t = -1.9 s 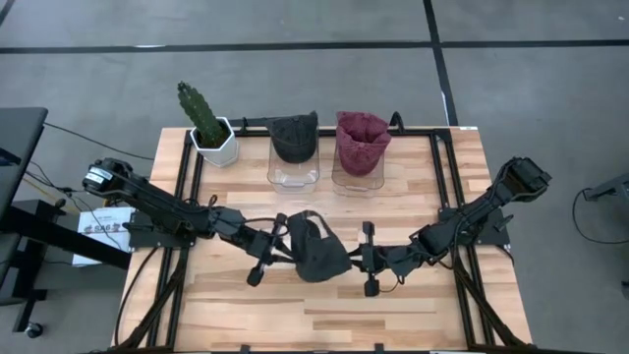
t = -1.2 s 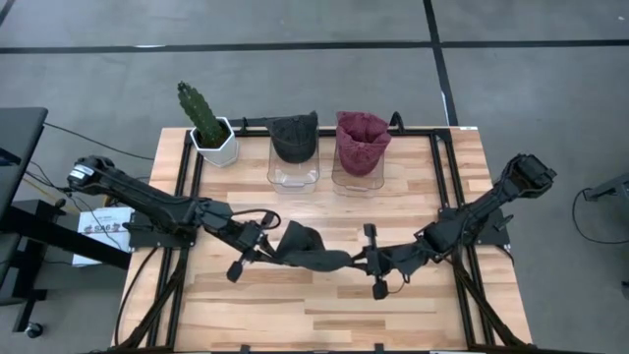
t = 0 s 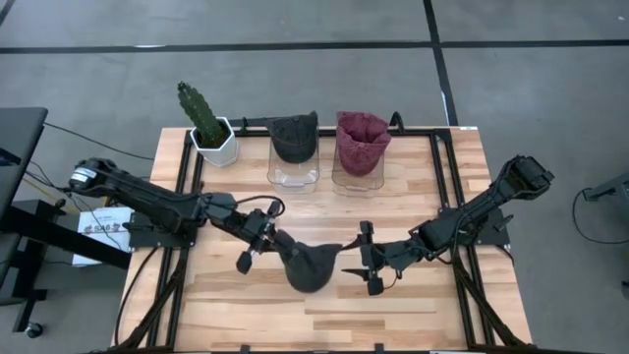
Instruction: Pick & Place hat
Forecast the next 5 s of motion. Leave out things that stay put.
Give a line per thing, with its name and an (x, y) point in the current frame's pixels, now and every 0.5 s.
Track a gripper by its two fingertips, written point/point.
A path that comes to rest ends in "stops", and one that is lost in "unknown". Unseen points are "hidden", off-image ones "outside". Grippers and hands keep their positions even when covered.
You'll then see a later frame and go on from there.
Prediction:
dark gray baseball cap: (308, 264) (301, 227) (294, 191) (287, 164) (283, 145) (293, 145) (293, 148) stops
robot's left gripper: (292, 251)/(292, 252) (279, 226)/(279, 226) (277, 181)/(277, 181) (270, 152)/(270, 152) (267, 135)/(267, 135) (282, 137)/(282, 137) (285, 140)/(285, 140) (285, 145)/(285, 145) (283, 134)/(284, 142) (273, 123)/(276, 134) (268, 156)/(268, 166)
robot's right gripper: (342, 269)/(340, 251) (344, 265)/(342, 245) (344, 264)/(343, 245) (340, 252)/(340, 233) (337, 243)/(339, 225) (339, 250)/(340, 232) (339, 250)/(340, 232) (339, 250)/(340, 232) (339, 250)/(340, 232) (341, 250)/(342, 232) (339, 266)/(337, 247)

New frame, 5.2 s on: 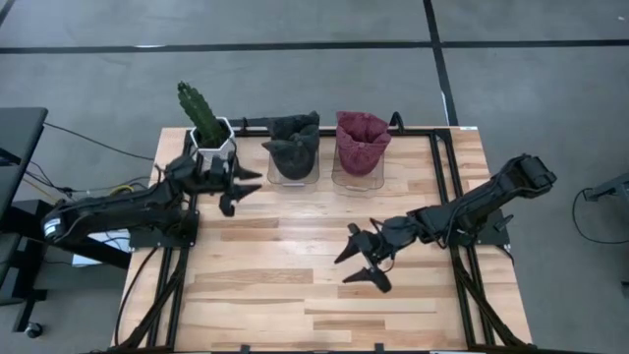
robot's left gripper: (263, 175)/(262, 184) (255, 190)/(254, 199) stops
robot's right gripper: (341, 280)/(334, 262) (374, 282)/(362, 264) (406, 266)/(393, 248) (408, 251)/(399, 234) (402, 253)/(393, 236) stops

